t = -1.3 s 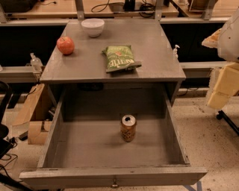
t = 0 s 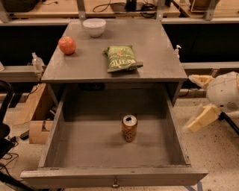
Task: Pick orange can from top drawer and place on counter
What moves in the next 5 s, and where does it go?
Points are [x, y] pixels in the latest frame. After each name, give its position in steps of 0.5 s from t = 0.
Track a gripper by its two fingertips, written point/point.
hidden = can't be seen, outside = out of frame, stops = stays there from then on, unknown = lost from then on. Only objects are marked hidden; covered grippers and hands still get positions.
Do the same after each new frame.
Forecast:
orange can: [128, 128] [128, 128] [128, 128] [128, 128] [128, 128] [128, 128] [125, 128] [125, 123] [129, 106] [134, 85] [134, 64]
robot gripper: [189, 77]/[186, 130] [179, 87]/[171, 137] [173, 91]/[164, 140] [155, 96]/[147, 142] [142, 101]/[136, 145] [131, 108]/[125, 145] [121, 115]/[116, 135] [121, 110]/[116, 127] [125, 93]/[120, 108] [130, 71]/[124, 85] [131, 50]/[124, 62]

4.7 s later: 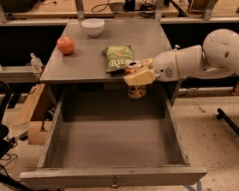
orange can: [135, 79] [135, 57] [135, 38] [134, 34] [133, 32] [132, 18] [136, 10] [143, 13] [146, 19] [144, 20] [139, 24]
robot gripper: [131, 65]/[124, 78] [130, 44]/[123, 55] [130, 25]/[122, 35] [129, 22]/[122, 31] [128, 20]/[121, 29] [128, 7]/[121, 14] [133, 0]/[125, 4] [142, 3]/[134, 8] [145, 9]/[137, 14] [143, 10]/[136, 15] [138, 15]/[131, 19]

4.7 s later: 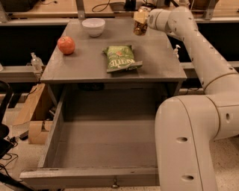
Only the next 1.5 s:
orange can: [142, 21] [138, 25] [136, 26] [135, 26]
robot gripper: [141, 12]/[134, 16] [137, 17]/[129, 21] [135, 19]/[127, 23] [134, 19]/[126, 23]

